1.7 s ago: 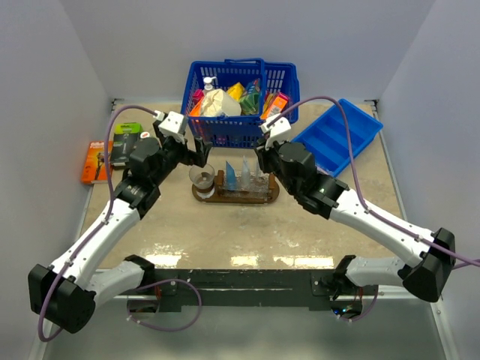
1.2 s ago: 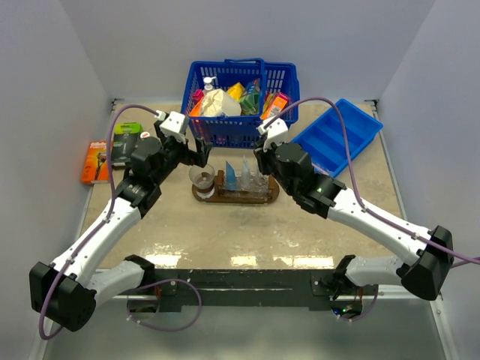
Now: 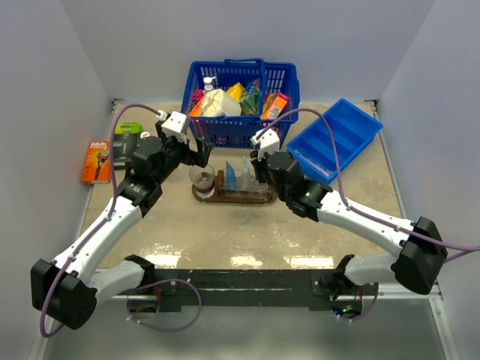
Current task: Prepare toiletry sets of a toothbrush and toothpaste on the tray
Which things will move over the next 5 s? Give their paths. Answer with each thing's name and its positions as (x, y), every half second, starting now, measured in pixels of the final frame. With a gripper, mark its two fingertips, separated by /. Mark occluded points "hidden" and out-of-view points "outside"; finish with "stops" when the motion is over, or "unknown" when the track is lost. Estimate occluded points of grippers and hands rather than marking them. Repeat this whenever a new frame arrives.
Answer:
robot's right gripper: (254, 160)/(258, 157) (253, 159)/(258, 157) (250, 159)/(256, 156) (247, 164)/(262, 157) (249, 159)/(269, 150) (254, 154)/(276, 145) (297, 136)/(319, 133) (314, 156)/(333, 156) (325, 168)/(338, 169) (326, 171)/(336, 172) (326, 172)/(335, 172)

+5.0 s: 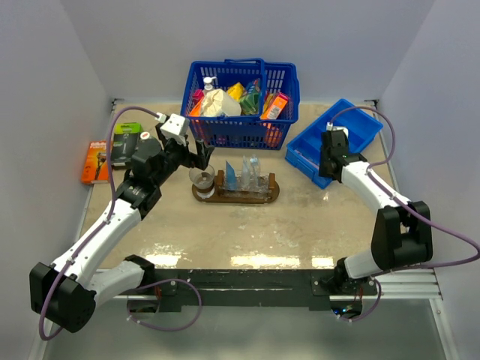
pink toothbrush in clear wrapper: (313, 164) (315, 163) (321, 155) (339, 135) (319, 107) (257, 111) (237, 115) (233, 126) (232, 127) (239, 134) (242, 161)
robot's left gripper: (188, 136)/(213, 146) (188, 136)/(213, 146) (187, 136)/(212, 146) (193, 137)/(216, 149) (206, 133)/(225, 139) (227, 127)/(239, 127) (228, 123)/(236, 120) (229, 121)/(234, 117) (232, 119)/(232, 119) (241, 128)/(241, 128) (247, 164)/(247, 164)
robot's right gripper: (326, 172)/(334, 172) (330, 171)/(331, 171) (335, 158)/(335, 158) (351, 133)/(351, 133) (345, 115)/(345, 115) (278, 122)/(278, 122) (261, 124)/(261, 124) (256, 134)/(256, 134) (257, 143)/(257, 143) (255, 147)/(274, 138) (241, 148)/(257, 134)

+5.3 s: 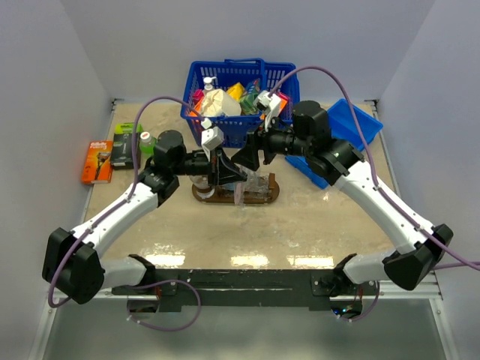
pink toothbrush in clear wrapper: (240, 178) (239, 178) (240, 177) (249, 172) (265, 173) (262, 170) (261, 169) (260, 169) (259, 169) stops
robot's left gripper: (247, 176)/(247, 177) (246, 176)/(246, 177) (245, 174)/(246, 178) (228, 152)/(239, 175) (185, 136)/(209, 149) (179, 136)/(205, 147) stops
robot's right gripper: (232, 158)/(244, 145) (233, 159)/(240, 150) (234, 158)/(237, 154) (246, 151)/(249, 147) (259, 156)/(264, 152) (253, 155)/(258, 152) (252, 153)/(258, 149) (250, 155)/(256, 151) (249, 156)/(255, 152) (248, 158)/(253, 154) (247, 162)/(252, 158)

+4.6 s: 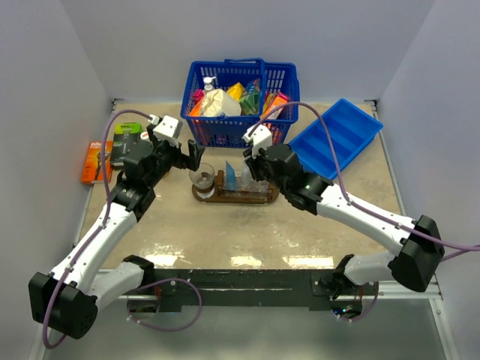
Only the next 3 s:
robot's left gripper: (178, 136)/(204, 147) (178, 136)/(204, 147) (178, 136)/(204, 147) (178, 136)/(204, 147) (177, 136)/(203, 146) (171, 136)/(198, 143) (148, 135)/(177, 135)
robot's right gripper: (247, 160)/(252, 157) (247, 161)/(252, 158) (247, 162)/(254, 158) (245, 163)/(260, 155) (242, 162)/(266, 150) (270, 144)/(294, 139) (297, 132)/(323, 131)

